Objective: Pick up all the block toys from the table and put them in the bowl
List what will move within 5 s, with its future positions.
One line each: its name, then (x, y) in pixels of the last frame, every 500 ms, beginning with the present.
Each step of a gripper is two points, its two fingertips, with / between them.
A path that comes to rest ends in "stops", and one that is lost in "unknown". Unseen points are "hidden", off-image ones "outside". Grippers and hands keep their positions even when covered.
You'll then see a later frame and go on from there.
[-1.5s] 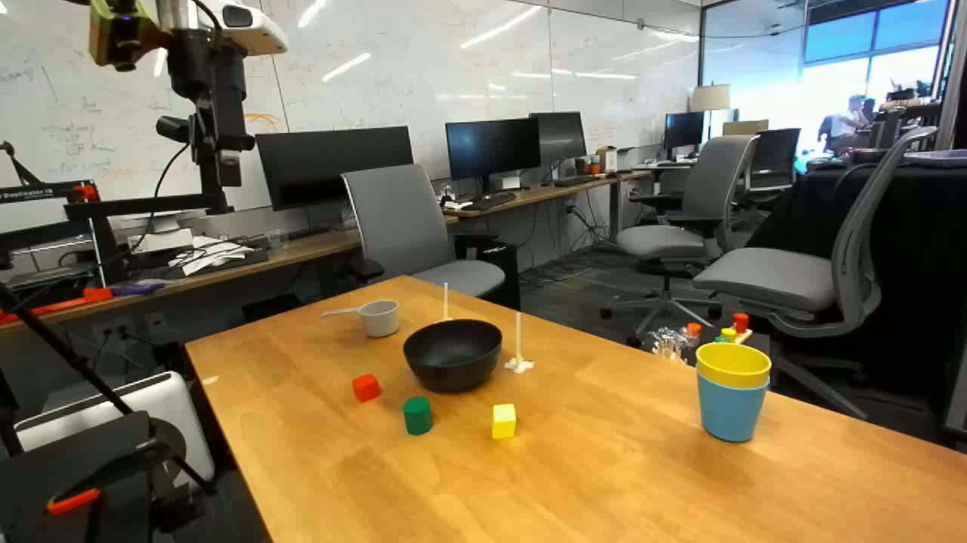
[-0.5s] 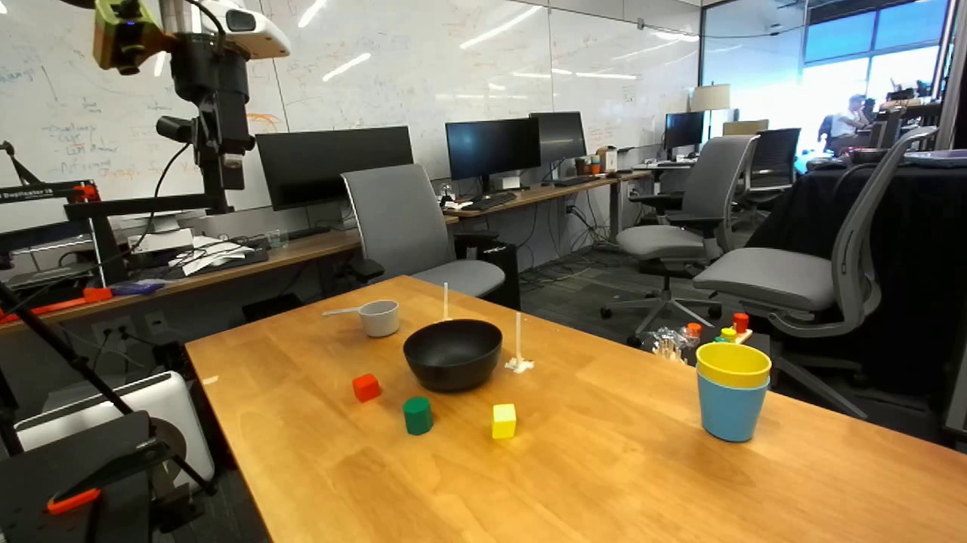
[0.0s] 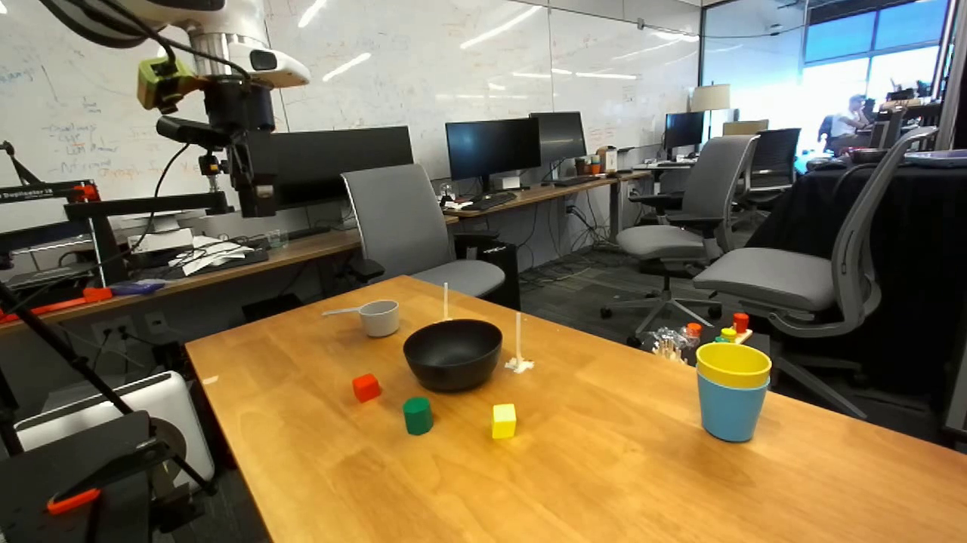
gripper: (269, 216)/(254, 217) (292, 254)/(283, 250) (316, 282)/(309, 274) (343, 297)/(331, 290) (359, 314)/(343, 305) (374, 337)/(357, 325) (371, 370)/(354, 355) (373, 388)/(354, 371) (376, 396)/(356, 380) (381, 390)/(370, 380) (379, 391)/(372, 384)

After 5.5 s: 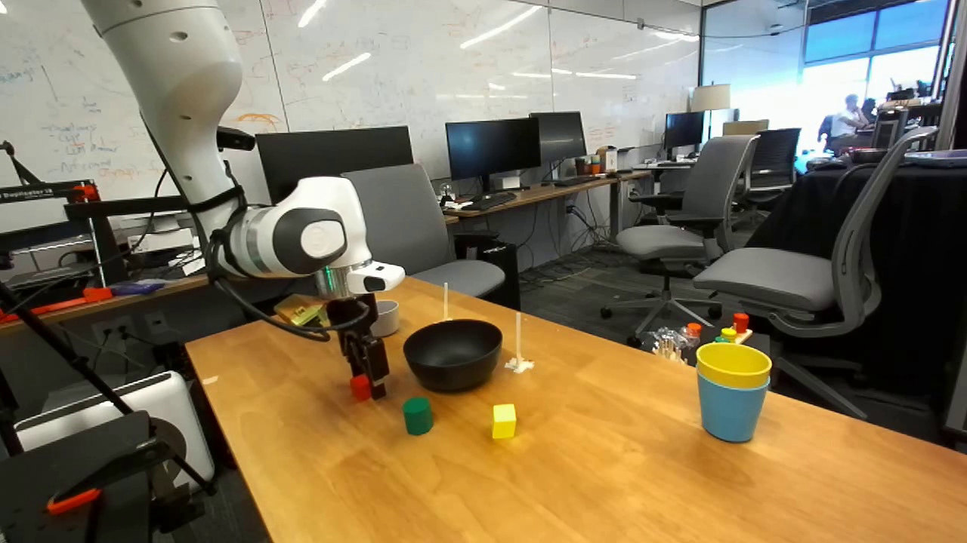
red cube block: (364, 388) (363, 387) (361, 382) (361, 363) (389, 309) (414, 327) (423, 345) (449, 358) stops
gripper: (380, 396)/(362, 381) (373, 402)/(354, 385) (368, 392)/(359, 385) (368, 375)/(359, 369) (393, 315)/(384, 312) (422, 329)/(412, 327) (431, 361)/(422, 355) (436, 339)/(422, 330) (438, 326)/(415, 312) (410, 296)/(385, 286) (398, 323)/(371, 312)

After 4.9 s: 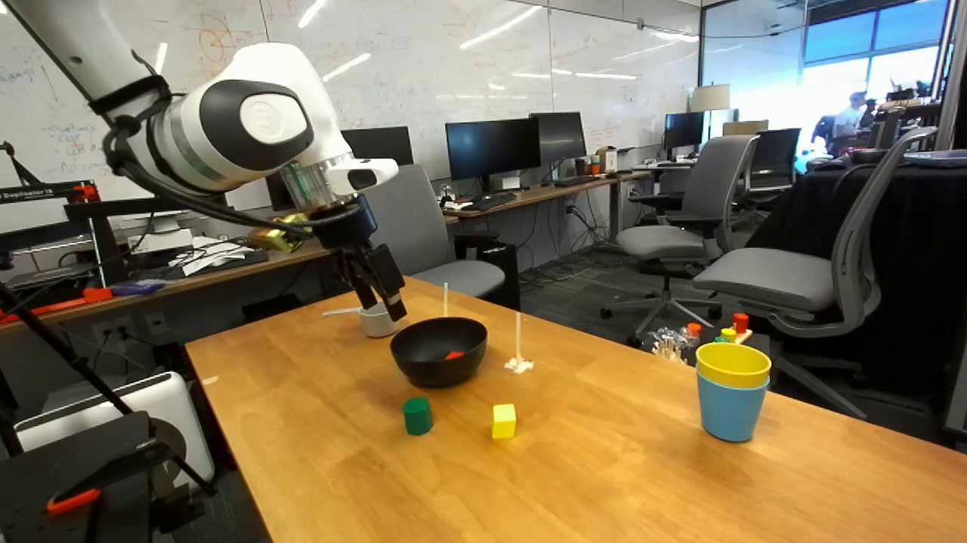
gripper: (400, 316)/(373, 307) (381, 353)/(354, 340) (379, 353)/(353, 339) (398, 358)/(371, 344) (419, 379)/(390, 365) (421, 402)/(393, 386) (428, 404)/(401, 387) (428, 409)/(400, 392) (428, 409)/(400, 392) (427, 414)/(399, 396) (423, 427)/(404, 412)

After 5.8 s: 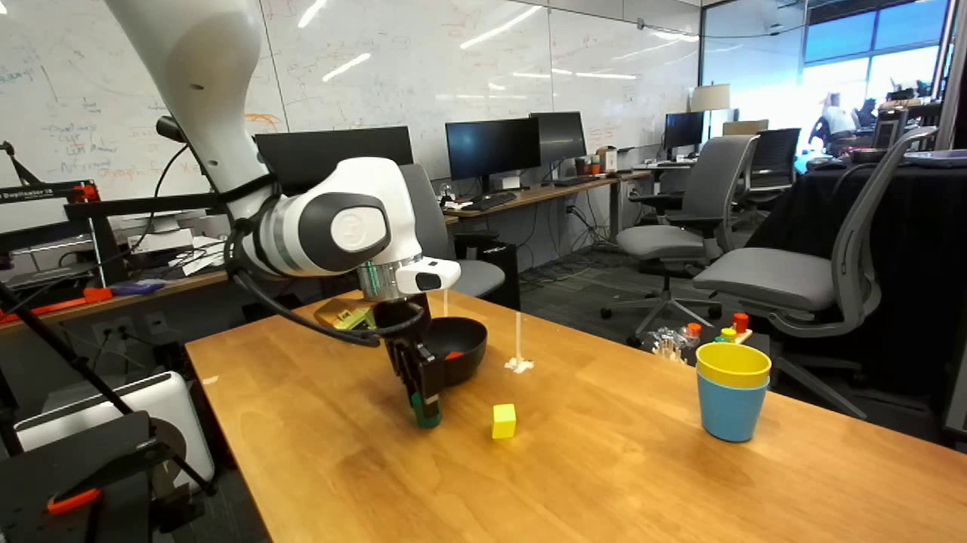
green cylinder block: (426, 409) (432, 349) (425, 321) (422, 354) (432, 367) stops
gripper: (432, 416)/(419, 406) (440, 357)/(426, 351) (429, 329)/(418, 322) (426, 362)/(418, 352) (438, 388)/(429, 376) (444, 384)/(429, 362) (450, 350)/(436, 330) (484, 311)/(465, 296) (524, 339)/(502, 323) (512, 387)/(498, 361) (497, 414)/(496, 377)

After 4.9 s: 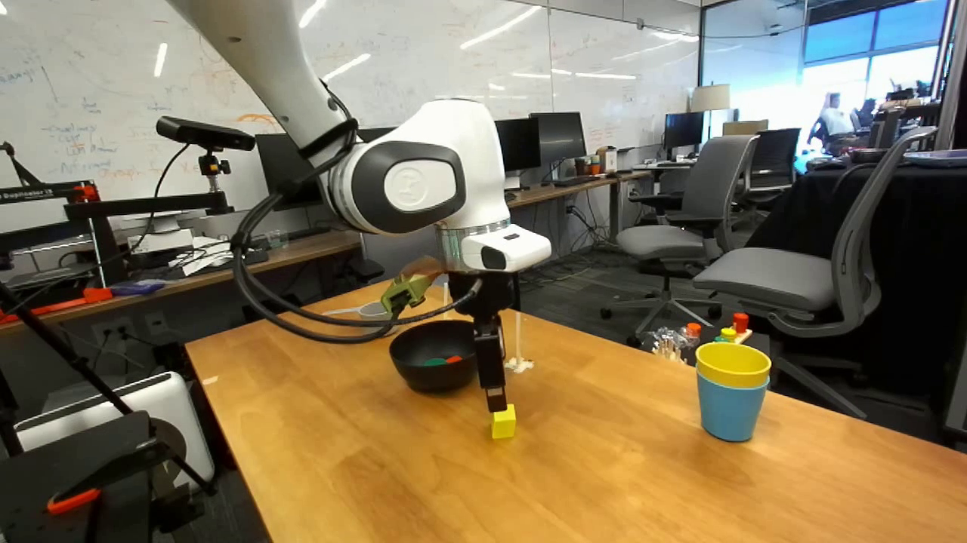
yellow cube block: (503, 421) (503, 421) (503, 421) (503, 421) (503, 421) (506, 411) (487, 356) (464, 335) (441, 343) (419, 351) (423, 353)
gripper: (499, 409)/(497, 373) (492, 418)/(491, 381) (490, 430)/(488, 393) (499, 432)/(495, 395) (505, 443)/(501, 414) (510, 428)/(508, 412) (498, 366)/(495, 354) (458, 330)/(454, 319) (427, 338)/(425, 326) (418, 359)/(416, 347) (417, 370)/(414, 352)

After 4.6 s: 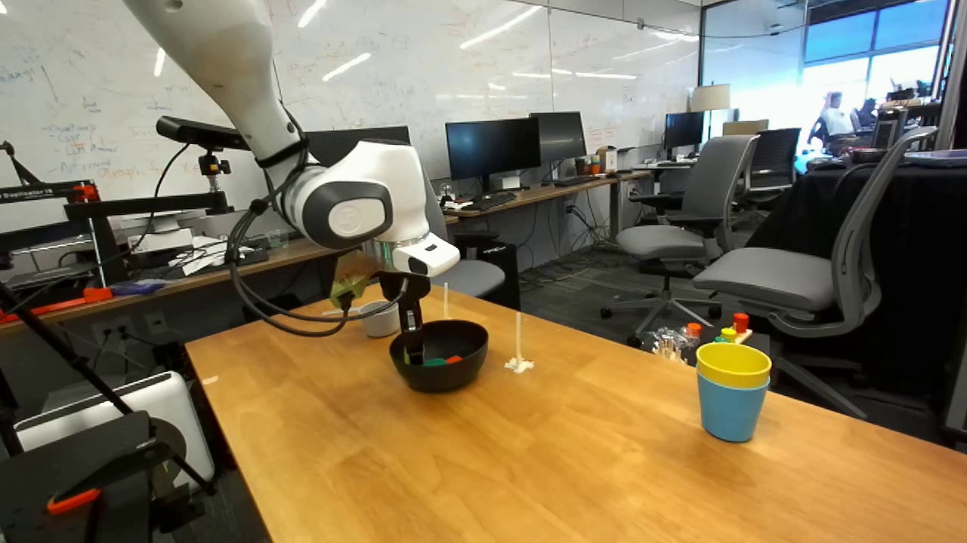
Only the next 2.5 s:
yellow cube block: (414, 353) (425, 354) (435, 354) stops
gripper: (418, 364)/(416, 351) (419, 369)/(415, 347) (426, 336)/(417, 309) (381, 324)/(363, 302) (376, 326)/(358, 304) unknown

